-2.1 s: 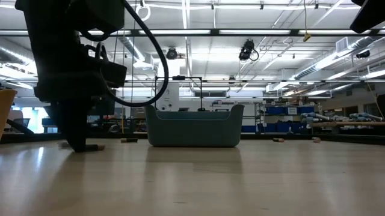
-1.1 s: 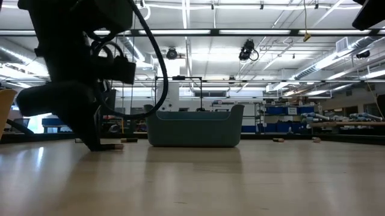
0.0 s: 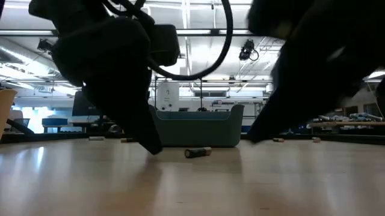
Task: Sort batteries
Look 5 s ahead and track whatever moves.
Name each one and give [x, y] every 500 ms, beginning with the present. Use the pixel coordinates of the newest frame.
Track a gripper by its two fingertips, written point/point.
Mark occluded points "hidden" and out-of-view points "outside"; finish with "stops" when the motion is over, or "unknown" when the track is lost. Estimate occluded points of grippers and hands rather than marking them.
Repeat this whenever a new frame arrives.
black and copper battery: [198, 152] [206, 153] [209, 153] [205, 152] [203, 152] [196, 154] [191, 156] stops
robot's left gripper: [156, 148]/[158, 148] [171, 144]/[176, 143] [181, 136]/[185, 137] [172, 144]/[172, 148] [170, 144]/[169, 148] [171, 144]/[170, 147] [168, 147]/[166, 151] [168, 145]/[166, 152] [165, 145]/[162, 153] stops
robot's right gripper: [248, 139]/[248, 139] [220, 157]/[220, 157] [237, 124]/[237, 122] [211, 139]/[208, 136] [219, 157]/[215, 153] [219, 157]/[218, 156] [218, 157]/[218, 156] [203, 125]/[206, 131] [180, 138]/[192, 137] [184, 149]/[194, 144] [186, 159]/[194, 152]

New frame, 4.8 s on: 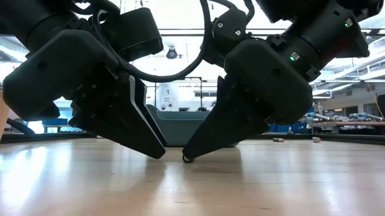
robot's left gripper: [164, 145]/[161, 153] [164, 145]/[160, 153] [166, 143]/[164, 149] [188, 119]/[187, 117] [237, 29]/outside [221, 21]/outside [238, 5]/outside [252, 3]/outside outside outside [231, 16]/[230, 10]
robot's right gripper: [187, 153]/[195, 147] [182, 174]/[190, 165] [187, 172]/[190, 164] [227, 105]/[224, 99] [255, 27]/[247, 29] outside outside outside outside outside outside

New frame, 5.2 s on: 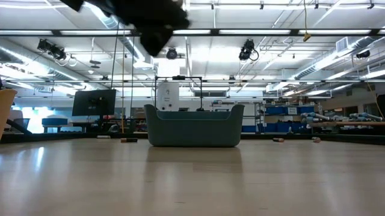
robot's left gripper: [190, 21]/[189, 16] [70, 37]/[65, 33] outside outside outside outside [62, 40]/[61, 39] [156, 31]/[156, 31] [161, 86]/[161, 86] [136, 113]/[137, 113] [124, 136]/[127, 138]
robot's right gripper: outside [240, 54]/[240, 54] [246, 76]/[246, 76] [246, 75]/[245, 75] [237, 79]/[237, 79] [230, 87]/[230, 87] [247, 87]/[247, 87] [268, 97]/[267, 97] [254, 86]/[254, 87] [253, 94]/[253, 95] [251, 93]/[251, 93]

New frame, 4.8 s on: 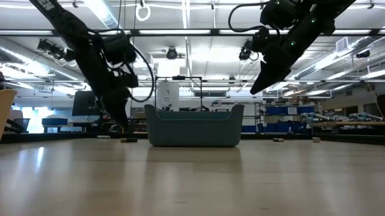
black and copper battery: [129, 140] [129, 140] [129, 140] [123, 137] [116, 138] [108, 140] [101, 142] stops
robot's left gripper: [125, 126]/[127, 127] [124, 145]/[126, 147] [126, 149]/[126, 149] [124, 137]/[124, 137] [125, 135]/[126, 135] [117, 103]/[117, 103] [102, 105]/[102, 105] [102, 130]/[97, 131] [102, 143]/[97, 144] [101, 150]/[97, 150] [101, 149]/[99, 149]

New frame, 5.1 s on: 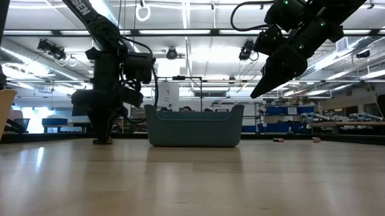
black and copper battery: [103, 142] [104, 137] [85, 106] [61, 66] hidden hidden hidden hidden hidden hidden hidden
robot's left gripper: [102, 147]/[101, 147] [103, 140]/[102, 139] [95, 112]/[93, 111] [48, 58]/[45, 56] outside outside outside outside [133, 47]/[132, 47] [166, 46]/[165, 46] [164, 53]/[164, 53]
robot's right gripper: [252, 97]/[251, 97] [252, 97]/[252, 97] [252, 97]/[252, 97] [251, 96]/[251, 96] [248, 93]/[248, 93] [245, 90]/[245, 90] [246, 90]/[245, 91] [246, 91]/[245, 91] [267, 107]/[267, 107] [316, 117]/[315, 118] [312, 114]/[313, 115]

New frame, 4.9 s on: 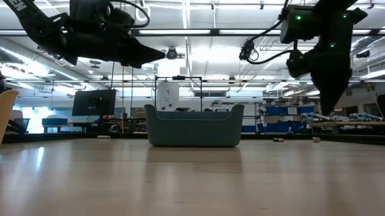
black and copper battery: [278, 140] [278, 140] [278, 140] [278, 140] [278, 140] [277, 140] [274, 131] [256, 93] [227, 38] [218, 11] [221, 6]
robot's left gripper: [165, 55]/[165, 55] [169, 60]/[169, 60] [170, 65]/[170, 65] [165, 89]/[165, 89] [165, 87]/[165, 87] [162, 89]/[162, 89] [163, 86]/[163, 86] [168, 68]/[168, 68] [175, 40]/[174, 37] [200, 17]/[198, 8] [222, 8]/outside
robot's right gripper: [327, 115]/[327, 116] [268, 109]/[273, 109] [272, 134]/[281, 132] [266, 126]/[274, 125] [279, 142]/[287, 141] [282, 145]/[284, 145] [277, 136]/[279, 136] [253, 104]/[254, 104] [220, 41]/[220, 42] [220, 13]/[220, 14] [221, 9]/[221, 10]

